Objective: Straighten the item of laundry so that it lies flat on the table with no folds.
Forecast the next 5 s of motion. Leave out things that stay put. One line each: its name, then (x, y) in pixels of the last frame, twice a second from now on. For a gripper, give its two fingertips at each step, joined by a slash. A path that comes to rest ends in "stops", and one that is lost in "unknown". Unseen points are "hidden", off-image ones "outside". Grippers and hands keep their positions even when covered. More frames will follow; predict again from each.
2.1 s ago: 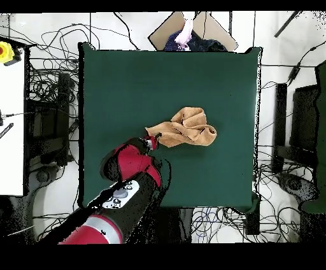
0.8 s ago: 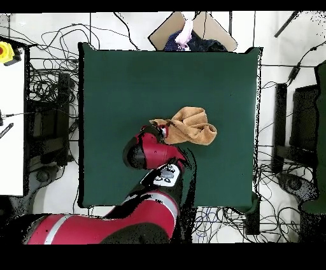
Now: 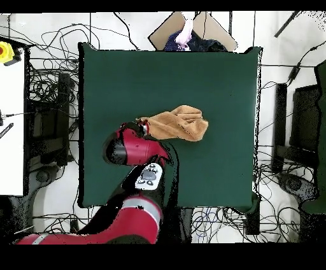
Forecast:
tan towel: (176, 124) (174, 125) (170, 131) (177, 148) (176, 154) (157, 157) (144, 168) (179, 172) (215, 161) (226, 147) (216, 142)
gripper: (142, 122)/(142, 122) (143, 134)/(143, 134) (162, 150)/(162, 150) (188, 171)/(188, 171) (160, 169)/(160, 169) (143, 170)/(143, 170) (156, 192)/(156, 192) (200, 194)/(200, 194) (242, 177)/(242, 177) (222, 149)/(222, 149) (196, 149)/(196, 149)

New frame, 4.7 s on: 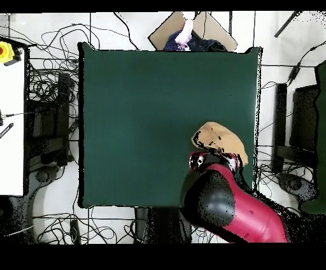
tan towel: (221, 143) (211, 142) (192, 147) (175, 153) (167, 157) (167, 157) (164, 158) stops
gripper: (213, 149)/(213, 149) (190, 149)/(190, 149) (156, 149)/(156, 149) (137, 163)/(137, 163) (126, 176)/(126, 176) (129, 178)/(129, 178) (125, 178)/(125, 178) (122, 178)/(122, 178) (126, 179)/(126, 179) (127, 174)/(127, 174) (132, 170)/(132, 170)

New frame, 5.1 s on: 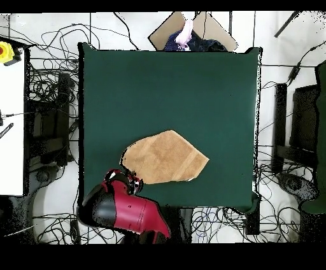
tan towel: (164, 158) (166, 159) (167, 158) (168, 157) (163, 160) (153, 166) (151, 168) stops
gripper: (131, 172)/(131, 172) (144, 186)/(144, 186) (150, 175)/(150, 175) (153, 175)/(153, 175) (133, 183)/(133, 183) (116, 192)/(116, 192) (113, 189)/(115, 190) (113, 184)/(120, 189) (123, 172)/(130, 178) (140, 151)/(147, 158) (150, 144)/(157, 151)

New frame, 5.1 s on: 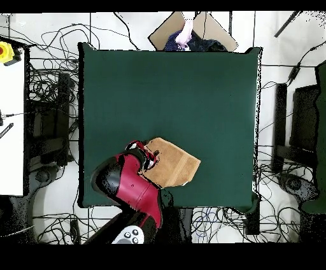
gripper: (152, 141)/(159, 148) (160, 134)/(167, 141) (147, 143)/(154, 149) (137, 147)/(144, 154) (138, 139)/(143, 146) (138, 150)/(143, 157) (134, 173)/(138, 180) (144, 152)/(149, 159) (147, 140)/(153, 147) (146, 146)/(150, 153) (146, 148)/(151, 155)

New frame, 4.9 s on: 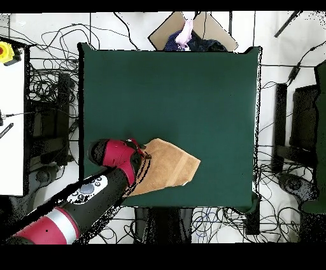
tan towel: (151, 168) (151, 168) (151, 168) (150, 168) (151, 165) (153, 157) (154, 152) (154, 152) (149, 149) (143, 143) (136, 138)
gripper: (146, 148)/(151, 155) (146, 148)/(151, 154) (146, 148)/(151, 155) (147, 149)/(147, 150) (147, 147)/(147, 147) (153, 133)/(153, 133) (153, 131)/(153, 131) (151, 131)/(151, 131) (142, 129)/(142, 129) (132, 123)/(132, 123) (120, 119)/(120, 119)

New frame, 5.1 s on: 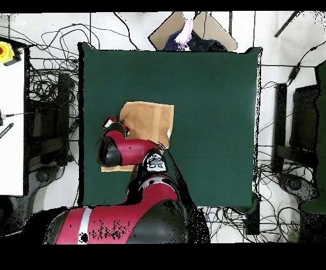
tan towel: (135, 137) (125, 135) (120, 136) (121, 136) (123, 135) (122, 135) (114, 134) (108, 133) stops
gripper: (118, 119)/(118, 119) (101, 122)/(101, 122) (93, 129)/(93, 129) (97, 128)/(97, 128) (101, 129)/(101, 129) (99, 128)/(99, 128) (88, 125)/(88, 125) (81, 122)/(82, 123) (78, 120)/(85, 126) (78, 120)/(86, 127) (103, 127)/(111, 134)

